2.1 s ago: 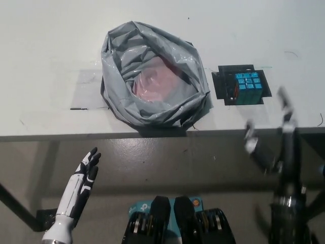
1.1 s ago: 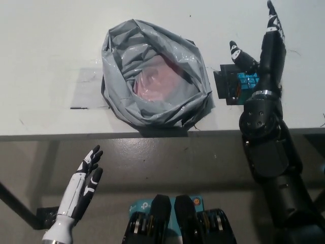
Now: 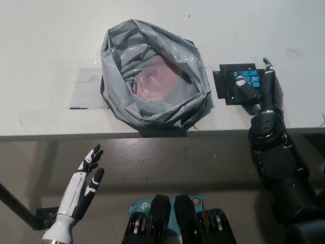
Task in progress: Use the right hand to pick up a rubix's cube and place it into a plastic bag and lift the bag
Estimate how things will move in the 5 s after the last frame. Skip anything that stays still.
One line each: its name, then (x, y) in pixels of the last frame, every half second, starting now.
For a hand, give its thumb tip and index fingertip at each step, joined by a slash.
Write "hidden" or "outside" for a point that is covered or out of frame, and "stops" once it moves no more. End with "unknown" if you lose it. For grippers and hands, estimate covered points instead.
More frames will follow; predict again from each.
Rubik's cube: (249, 88) (249, 88) (246, 87) (248, 84) (250, 82) (250, 83) (253, 83) (262, 54) (262, 24) (205, 8) (159, 21)
left hand: (102, 168)/(100, 145) (102, 168)/(100, 145) (102, 168)/(100, 144) (102, 167)/(100, 143) (103, 166)/(100, 142) (103, 165)/(101, 141) (103, 163)/(101, 139) (103, 163)/(101, 138) (104, 163)/(101, 139) (104, 163)/(102, 139) (106, 164)/(104, 139)
right hand: (237, 74)/(265, 58) (229, 69)/(261, 46) (223, 69)/(253, 49) (230, 76)/(257, 58) (234, 77)/(261, 60) (236, 77)/(257, 63) (242, 76)/(258, 66) (258, 44)/(272, 34) (266, 11)/(280, 5) (208, 1)/(224, 0) (156, 14)/(171, 2)

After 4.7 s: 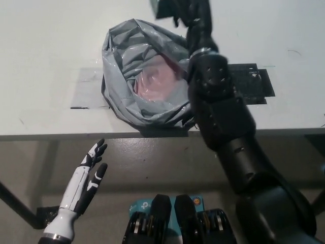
Rubik's cube: (169, 3) (153, 34) (144, 82) (151, 83) (151, 83) (151, 83) (151, 83) (152, 84) (164, 86) hidden hidden
grey plastic bag: (155, 75) (155, 75) (155, 75) (155, 75) (155, 75) (155, 75) (155, 75) (156, 76) (167, 68) (177, 54) (188, 35)
left hand: (105, 164)/(103, 139) (106, 164)/(105, 139) (107, 162)/(106, 137) (109, 161)/(107, 136) (109, 162)/(108, 136) (110, 162)/(109, 136) (111, 162)/(110, 136) stops
right hand: (170, 0)/(187, 0) (147, 23)/(160, 3) (130, 78)/(149, 35) (119, 48)/(146, 0) (151, 21)/(185, 0) (183, 49)/(200, 9) (175, 79)/(190, 43) (198, 74)/(200, 58) (199, 40)/(205, 27) (215, 20)/(226, 12) (227, 4)/(243, 0)

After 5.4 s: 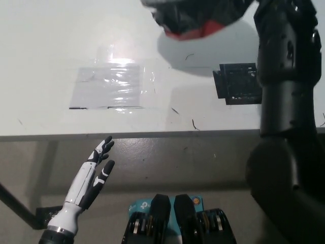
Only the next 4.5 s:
grey plastic bag: (196, 3) hidden (117, 15) (127, 37) (145, 63) (164, 54) stops
left hand: (112, 161)/(111, 136) (115, 162)/(112, 137) (120, 168)/(115, 142) (123, 174)/(117, 147) (124, 176)/(119, 148) (125, 177)/(120, 149) (128, 178)/(122, 149) (120, 172)/(120, 146) (116, 167)/(117, 141) (107, 175)/(110, 151)
right hand: outside outside outside outside (182, 32)/(192, 22) (202, 5)/(228, 0) (204, 9)/(236, 0) (221, 73)/(245, 0) (217, 166)/(251, 98) (220, 200)/(247, 147)

